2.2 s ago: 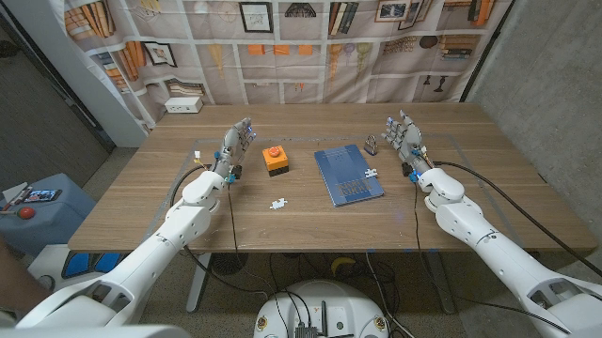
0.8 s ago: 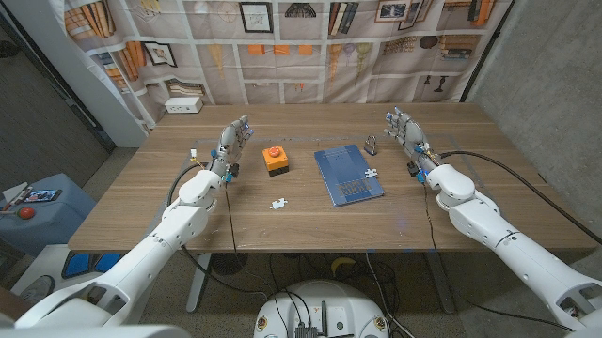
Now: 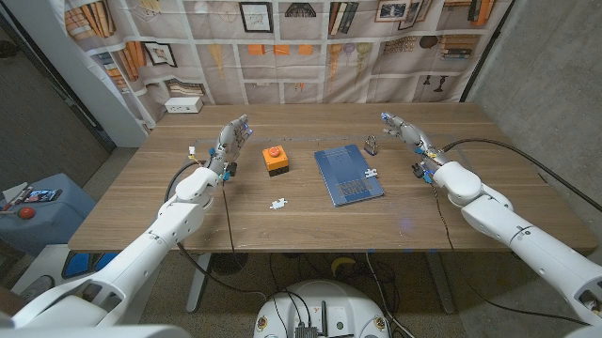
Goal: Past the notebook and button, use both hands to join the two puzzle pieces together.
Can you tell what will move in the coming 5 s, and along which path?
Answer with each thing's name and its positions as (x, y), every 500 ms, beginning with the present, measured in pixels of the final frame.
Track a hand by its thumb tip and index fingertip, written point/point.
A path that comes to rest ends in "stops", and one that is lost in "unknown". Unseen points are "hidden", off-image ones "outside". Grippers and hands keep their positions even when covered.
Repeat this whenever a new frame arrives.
left robot hand: (245, 115)/(246, 122) (245, 118)/(246, 124) (245, 119)/(246, 126) (244, 120)/(246, 127) (243, 121)/(245, 128) (242, 122)/(244, 130) (241, 124)/(243, 132) (241, 127)/(243, 134) (242, 129)/(244, 136) stops
right robot hand: (386, 114)/(382, 115) (383, 127)/(380, 119) (380, 137)/(379, 124) (376, 147)/(377, 128) (381, 153)/(377, 132) (383, 158)/(375, 137) (383, 164)/(374, 143) (384, 170)/(373, 148) (385, 175)/(374, 152) (385, 178)/(374, 156) (383, 178)/(373, 157)

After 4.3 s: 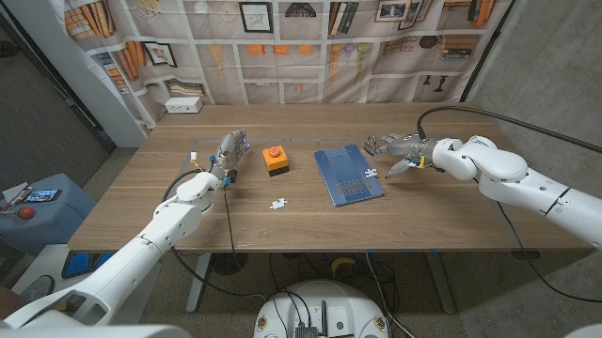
left robot hand: (244, 131)/(245, 137) (243, 133)/(245, 139) (241, 136)/(244, 141) (241, 137)/(243, 143) stops
right robot hand: (386, 177)/(374, 155) (384, 178)/(374, 157) (382, 179)/(373, 159) (381, 179)/(372, 160) (380, 178)/(372, 163) (379, 177)/(372, 164) stops

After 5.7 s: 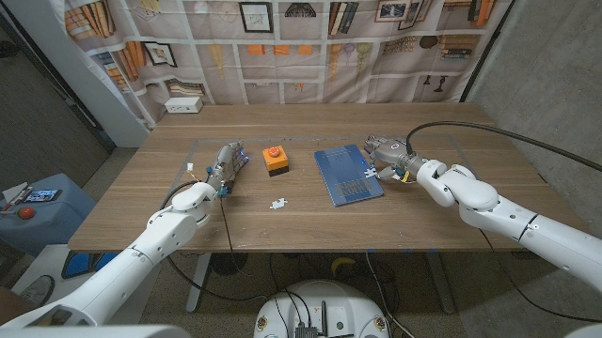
white puzzle piece: (371, 173) (371, 173) (371, 172) (371, 170) (373, 168) (375, 165) (379, 162) (380, 161) (381, 160) (379, 159) (367, 159)
left robot hand: (241, 142)/(243, 147) (241, 142)/(243, 147) (241, 142)/(244, 148) (241, 142)/(243, 148) (240, 140)/(242, 145) (239, 137)/(241, 142) (238, 134)/(240, 139) (239, 139)/(242, 139) (240, 143)/(243, 139) (242, 149)/(246, 141) (249, 163)/(255, 151)
right robot hand: (376, 176)/(373, 169) (376, 176)/(373, 169) (376, 175)/(373, 168) (377, 173)/(374, 166) (379, 170)/(375, 164) (382, 168)/(378, 161) (387, 165)/(381, 158) (387, 164)/(382, 157) (388, 163)/(383, 156) (386, 163)/(381, 155) (374, 163)/(370, 156)

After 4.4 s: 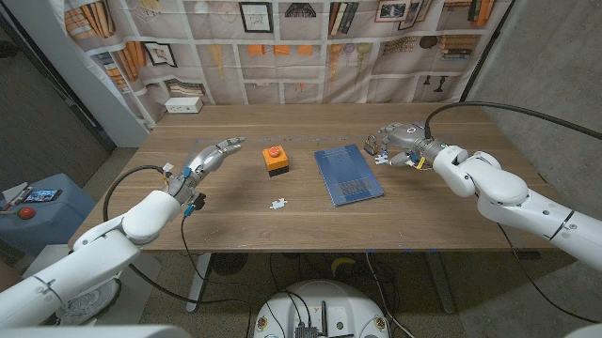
white puzzle piece: (382, 159) (370, 159) (358, 160) (348, 160) (347, 160) (346, 159) (342, 159) (339, 161) (336, 163) (332, 166) (328, 169)
left robot hand: (241, 146)/(245, 139) (248, 161)/(253, 149) (255, 175)/(261, 160) (261, 188)/(268, 170) (263, 196)/(270, 178) (266, 205)/(272, 186) (269, 213)/(277, 195) (271, 219)/(281, 201) (272, 222)/(282, 204) stops
right robot hand: (388, 162)/(384, 155) (377, 163)/(372, 156) (365, 164)/(361, 156) (355, 164)/(352, 157) (355, 163)/(351, 155) (354, 163)/(350, 154) (349, 163)/(347, 155) (345, 164)/(343, 156) (342, 167)/(340, 159) (339, 169)/(337, 161) (334, 172)/(332, 164)

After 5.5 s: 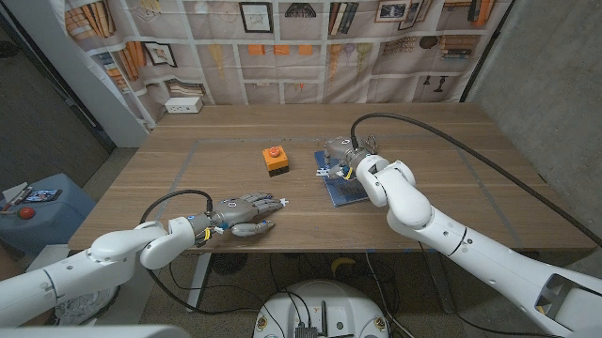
white puzzle piece: (323, 172) (318, 176) (313, 180) (308, 183) (305, 185) (303, 187) (301, 188) (298, 190) (294, 192) stops
right robot hand: (328, 175)/(326, 167) (323, 178)/(322, 171) (318, 182)/(317, 174) (314, 185)/(313, 178) (311, 187)/(310, 179) (308, 188)/(307, 181) (306, 189)/(305, 182) (303, 192)/(302, 184) (300, 194)/(298, 186) stops

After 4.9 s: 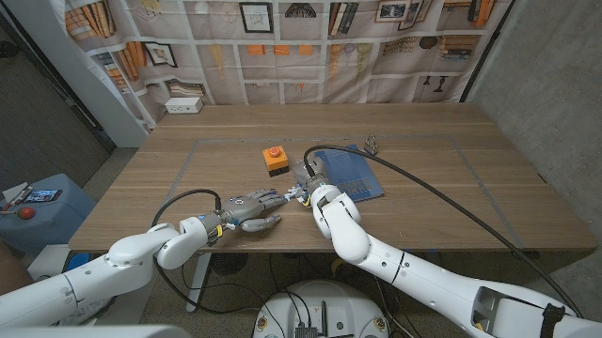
right robot hand: (299, 195)/(298, 187) (299, 195)/(298, 187) (299, 195)/(297, 185) (298, 196)/(296, 183) (297, 193)/(295, 178) (296, 190)/(296, 173) (295, 187)/(297, 169) (293, 184)/(299, 166) stops

